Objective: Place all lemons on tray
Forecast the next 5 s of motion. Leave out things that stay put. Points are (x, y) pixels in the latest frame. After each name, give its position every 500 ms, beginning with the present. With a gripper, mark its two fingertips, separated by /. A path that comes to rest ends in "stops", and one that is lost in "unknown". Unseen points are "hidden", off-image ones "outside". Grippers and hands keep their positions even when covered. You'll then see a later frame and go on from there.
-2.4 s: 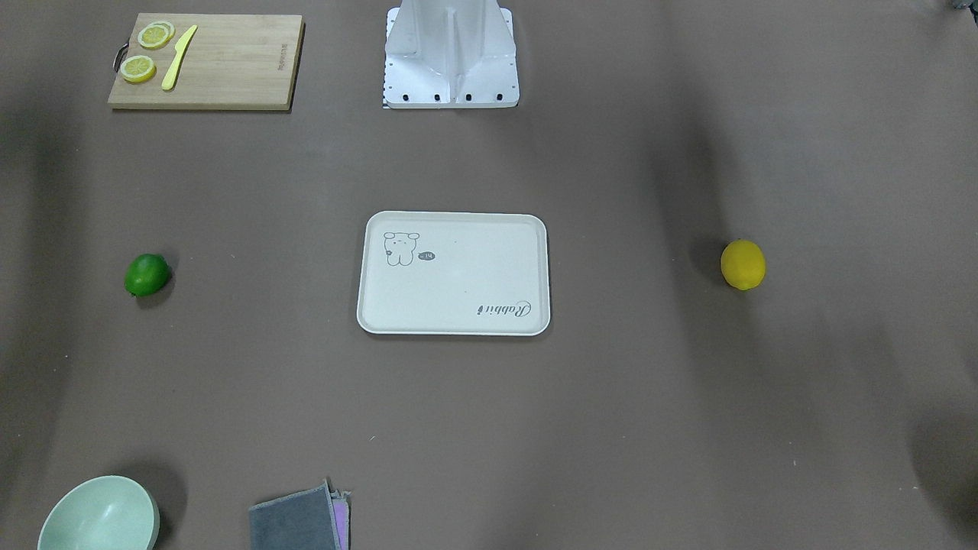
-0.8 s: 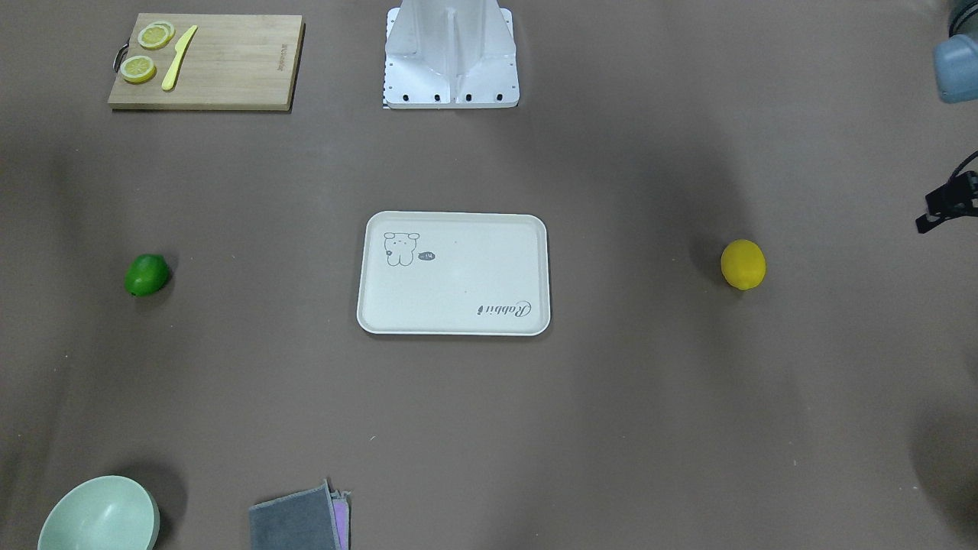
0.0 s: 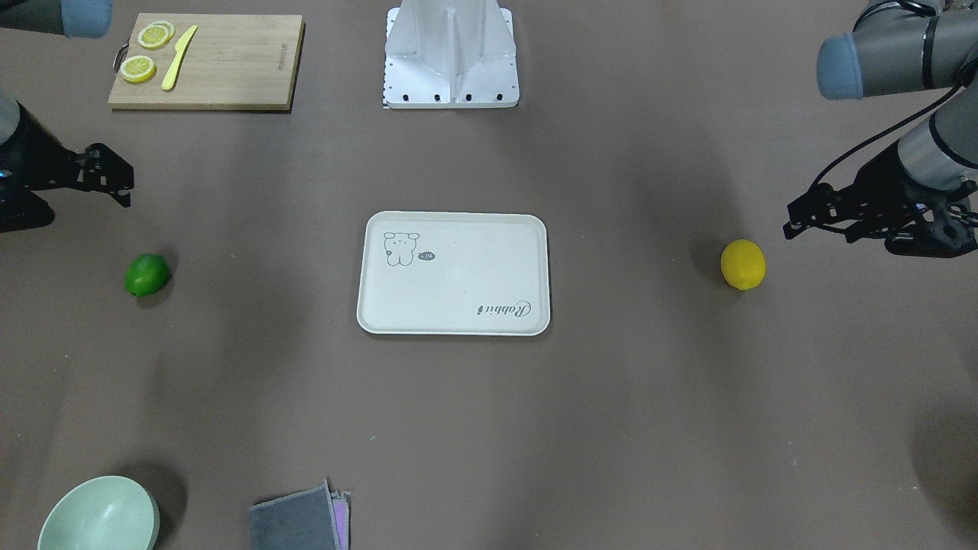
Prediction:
green lime: (147, 275) (147, 275) (147, 275) (147, 275) (147, 275) (147, 275) (145, 275) (143, 275) (136, 275) (135, 265) (133, 254)
robot's left gripper: (845, 238)/(788, 233) (855, 216)/(802, 218) (795, 233)/(746, 237) (769, 241)/(722, 244) (766, 247)/(718, 249) (768, 249)/(720, 250) (768, 261)/(720, 261) (767, 269)/(720, 269) (766, 271)/(723, 270) (765, 271)/(731, 271) (771, 270)/(736, 270)
robot's right gripper: (127, 202)/(51, 213) (145, 226)/(76, 242) (121, 232)/(55, 246) (125, 261)/(62, 272) (154, 268)/(94, 275) (166, 262)/(107, 267) (171, 262)/(111, 267) (164, 264)/(108, 270) (159, 267)/(117, 271) (163, 266)/(130, 270) (161, 248)/(127, 251)

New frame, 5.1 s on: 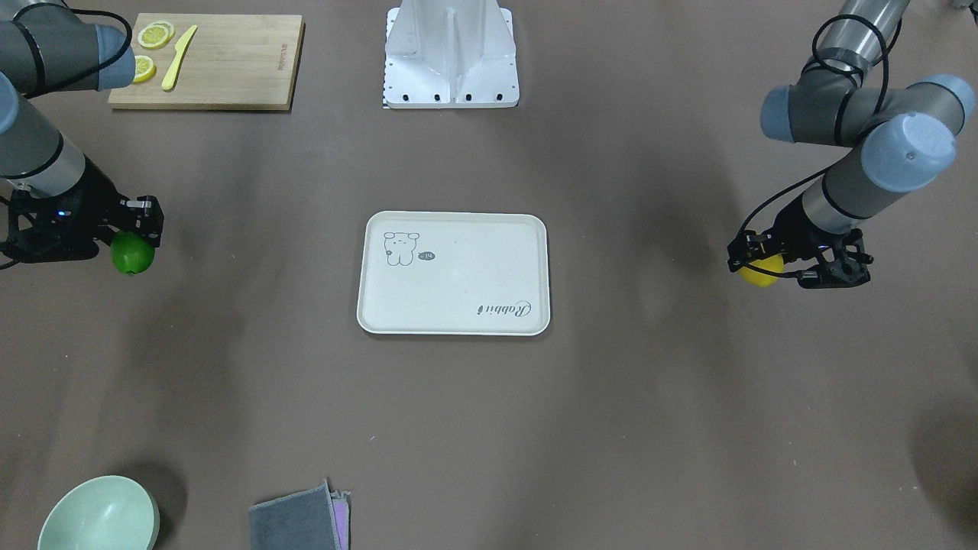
green lime: (133, 251) (155, 234) (231, 234) (313, 242) (368, 249) (385, 256) (394, 262) (401, 265) stops
yellow lemon: (761, 260) (703, 234) (640, 216) (587, 213) (549, 220) (535, 233) (526, 246) (520, 255) stops
robot's left gripper: (768, 266)/(732, 267) (722, 238)/(678, 241) (650, 217)/(606, 223) (594, 200)/(554, 208) (562, 212)/(524, 221) (546, 239)/(509, 247) (539, 253)/(503, 261) (538, 257)/(503, 265) (542, 255)/(499, 264) (552, 246)/(502, 255) (656, 251)/(601, 254)
robot's right gripper: (157, 242)/(121, 244) (168, 222)/(127, 223) (254, 226)/(215, 226) (350, 229)/(315, 229) (391, 238)/(358, 237) (399, 262)/(367, 261) (409, 259)/(379, 258) (416, 259)/(386, 258) (427, 255)/(378, 254) (409, 248)/(354, 247) (282, 232)/(220, 236)

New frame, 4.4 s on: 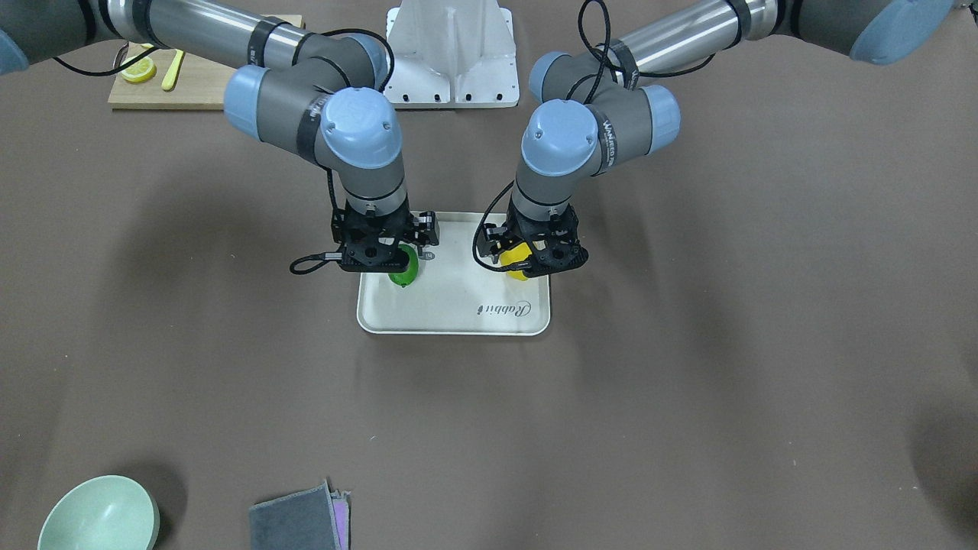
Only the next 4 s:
robot's left gripper: (548, 248)/(498, 258) (641, 248)/(586, 252) (799, 274)/(740, 273) (934, 258)/(874, 253) outside/(933, 217) outside/(963, 182) outside outside outside
robot's right gripper: (416, 250)/(361, 249) (301, 232)/(240, 235) (127, 242)/(57, 252) outside outside outside outside outside outside

